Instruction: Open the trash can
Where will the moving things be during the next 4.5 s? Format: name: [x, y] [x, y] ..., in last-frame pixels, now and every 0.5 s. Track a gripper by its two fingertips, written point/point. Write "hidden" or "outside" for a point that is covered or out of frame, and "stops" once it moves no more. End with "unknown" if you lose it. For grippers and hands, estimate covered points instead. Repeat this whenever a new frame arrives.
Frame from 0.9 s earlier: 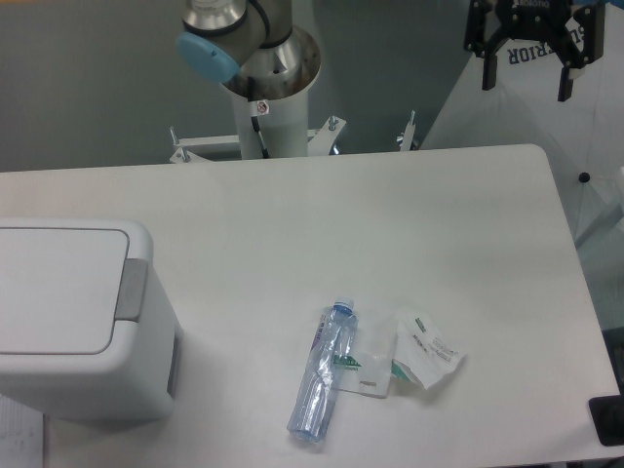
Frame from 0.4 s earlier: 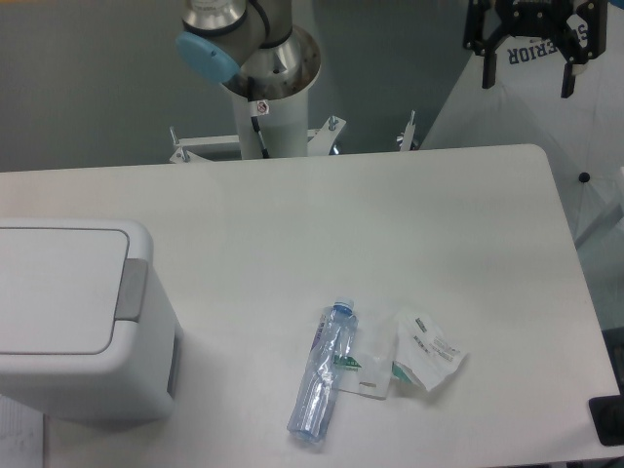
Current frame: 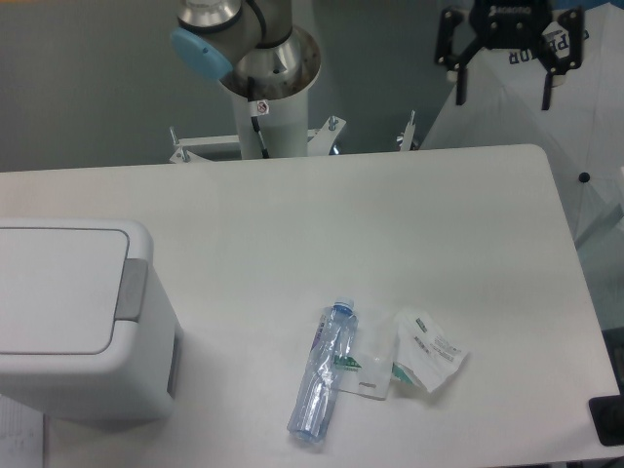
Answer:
gripper: [545, 106]/[464, 102] [451, 153]/[370, 150] [331, 214]/[254, 207] [267, 279]/[189, 272] [233, 293]/[155, 284] [218, 302]/[141, 293] [217, 305]/[140, 296] [218, 307]/[142, 298] [218, 307]/[142, 298] [259, 294]/[175, 286]

